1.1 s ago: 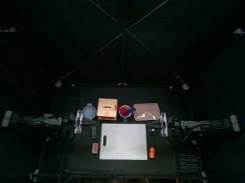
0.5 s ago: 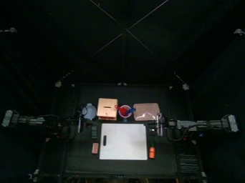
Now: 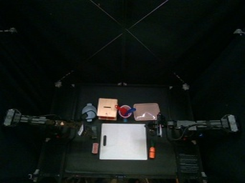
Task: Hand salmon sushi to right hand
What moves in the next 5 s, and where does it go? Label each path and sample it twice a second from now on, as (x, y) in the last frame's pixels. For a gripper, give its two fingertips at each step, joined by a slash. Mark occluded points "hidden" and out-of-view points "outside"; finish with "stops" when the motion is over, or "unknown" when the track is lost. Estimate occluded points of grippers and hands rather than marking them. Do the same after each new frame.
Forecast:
robot's left gripper: (95, 132)/(95, 135) (93, 137)/(95, 140) (92, 138)/(96, 141) (93, 139)/(97, 141) (86, 150)/(90, 150) (92, 144)/(95, 146) (95, 142)/(98, 144) (91, 138)/(97, 139) (92, 145)/(100, 146) stops

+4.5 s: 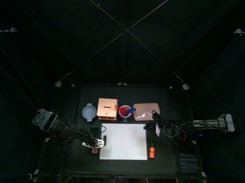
salmon sushi: (95, 148) (95, 146) (95, 143) (98, 139) (105, 133) (114, 128) (123, 127) (131, 124) (132, 123) stops
robot's left gripper: (92, 146)/(101, 147) (93, 144)/(101, 145) (93, 142)/(100, 144) (100, 131)/(106, 135) (110, 125)/(115, 129) (117, 124)/(120, 130) (126, 123)/(127, 128) (132, 118)/(135, 122) (134, 118)/(137, 121) stops
robot's right gripper: (144, 128)/(144, 128) (144, 124)/(144, 124) (144, 122)/(144, 122) (144, 123)/(144, 123) (144, 124)/(144, 124) (144, 124)/(144, 124) (142, 126)/(142, 126) (136, 130)/(136, 129) (133, 130)/(135, 124) (131, 127)/(134, 122) (131, 125)/(134, 121)

